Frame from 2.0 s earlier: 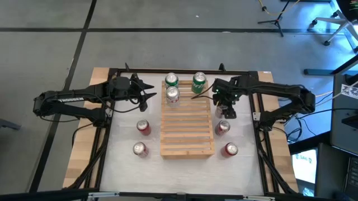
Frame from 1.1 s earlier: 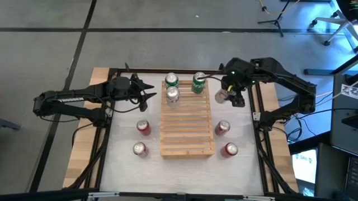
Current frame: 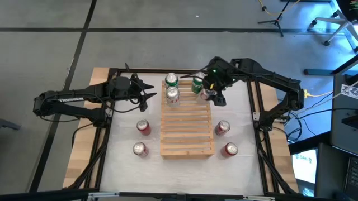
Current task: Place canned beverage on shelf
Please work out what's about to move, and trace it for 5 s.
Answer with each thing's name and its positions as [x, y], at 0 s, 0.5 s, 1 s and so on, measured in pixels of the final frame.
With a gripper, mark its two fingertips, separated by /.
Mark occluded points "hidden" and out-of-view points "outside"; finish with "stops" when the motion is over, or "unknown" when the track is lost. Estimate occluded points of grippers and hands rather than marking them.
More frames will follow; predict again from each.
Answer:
robot's right gripper: [207, 100]/[205, 88] [204, 101]/[202, 89] [203, 101]/[201, 89] [203, 100]/[201, 89] [203, 102]/[201, 87] [203, 102]/[201, 88] [210, 97]/[210, 82] [215, 101]/[216, 87] [210, 105]/[214, 92] [202, 100]/[209, 87] [200, 99]/[206, 87]

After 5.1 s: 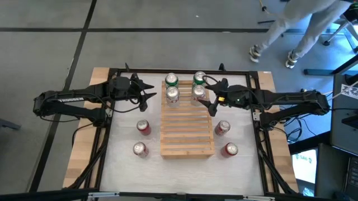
robot's right gripper: [198, 99]/[205, 87] [195, 99]/[202, 87] [194, 100]/[200, 89] [194, 102]/[199, 92] [197, 103]/[200, 92] [198, 101]/[200, 91] [202, 103]/[203, 91] [200, 102]/[200, 91] stops

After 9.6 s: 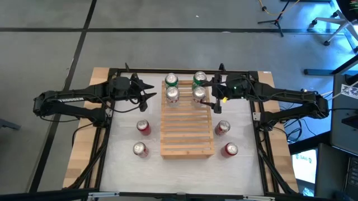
robot's left gripper: [154, 87]/[157, 93] [154, 87]/[157, 93] [159, 90]/[160, 96] [159, 103]/[158, 110] [157, 108]/[156, 114] [151, 106]/[152, 119] [145, 116]/[146, 128] [146, 114]/[148, 128] [142, 115]/[144, 129] [143, 117]/[144, 131] [143, 120]/[144, 133]
robot's right gripper: [200, 102]/[201, 86] [206, 102]/[207, 87] [219, 111]/[219, 96] [224, 116]/[223, 102] [227, 115]/[226, 100] [223, 117]/[223, 103] stops

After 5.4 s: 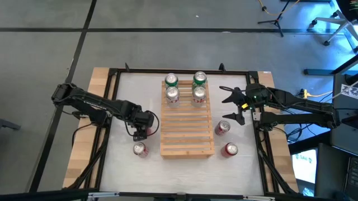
red soda can: [144, 128] [145, 126] [149, 120] [162, 113] [171, 116] [171, 114] stops
robot's left gripper: [143, 123]/[144, 133] [143, 120]/[144, 131] [143, 113]/[146, 123] [155, 105]/[158, 115] [166, 107]/[168, 118] [166, 105]/[168, 116] [166, 105]/[168, 116] [165, 105]/[168, 117] [166, 105]/[168, 117] [168, 104]/[171, 116] [169, 105]/[171, 117]

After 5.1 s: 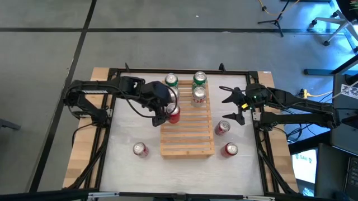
robot's left gripper: [168, 106]/[170, 118] [157, 96]/[159, 108] [149, 99]/[151, 112] [157, 108]/[158, 120] [159, 108]/[160, 121] [155, 106]/[155, 119] stops
robot's right gripper: [222, 116]/[222, 103] [222, 117]/[222, 103] [222, 117]/[222, 104] [226, 120]/[224, 109] [229, 131]/[226, 120] [235, 142]/[240, 135] [233, 144]/[239, 137] [227, 155]/[233, 149] [229, 158]/[237, 151] [236, 148]/[244, 139] [231, 153]/[238, 139]

